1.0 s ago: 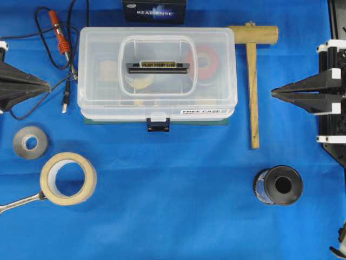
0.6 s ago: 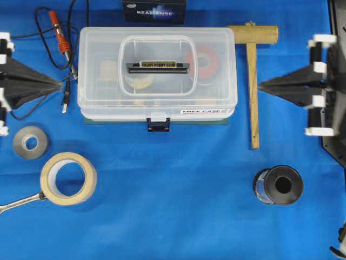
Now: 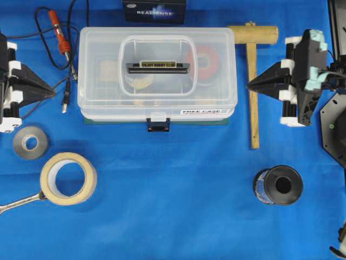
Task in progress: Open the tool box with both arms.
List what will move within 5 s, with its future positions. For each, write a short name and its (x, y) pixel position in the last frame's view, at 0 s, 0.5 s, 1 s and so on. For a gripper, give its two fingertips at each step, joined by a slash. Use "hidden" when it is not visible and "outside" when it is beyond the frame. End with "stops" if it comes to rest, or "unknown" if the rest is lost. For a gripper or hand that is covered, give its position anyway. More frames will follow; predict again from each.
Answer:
clear plastic toolbox lid: (157, 68) (157, 68) (157, 68) (157, 57) (156, 46) (156, 33) (156, 19) (155, 15) (155, 14) stops
robot's left gripper: (59, 90)/(60, 95) (51, 75)/(56, 110) (76, 69)/(82, 104) (84, 58)/(89, 95) (71, 29)/(81, 67) outside/(73, 31) outside/(71, 7) outside outside outside outside
robot's right gripper: (248, 91)/(249, 82) (244, 105)/(251, 69) (233, 102)/(239, 67) (231, 99)/(238, 63) (235, 78)/(245, 41) (238, 41)/(255, 6) (239, 23)/outside (233, 4)/outside outside outside outside

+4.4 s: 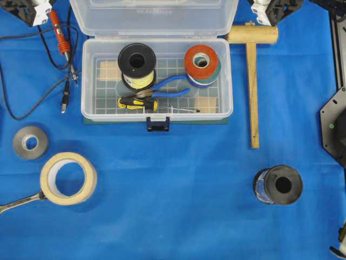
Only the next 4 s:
robot's left gripper: outside outside outside/(20, 6) (39, 40)/(45, 84) (47, 69)/(46, 113) (47, 76)/(46, 117) (47, 81)/(46, 121) stops
robot's right gripper: outside outside (280, 2)/outside (251, 71)/(262, 33) (251, 106)/(256, 67) (277, 113)/(280, 76) (266, 120)/(270, 85) stops

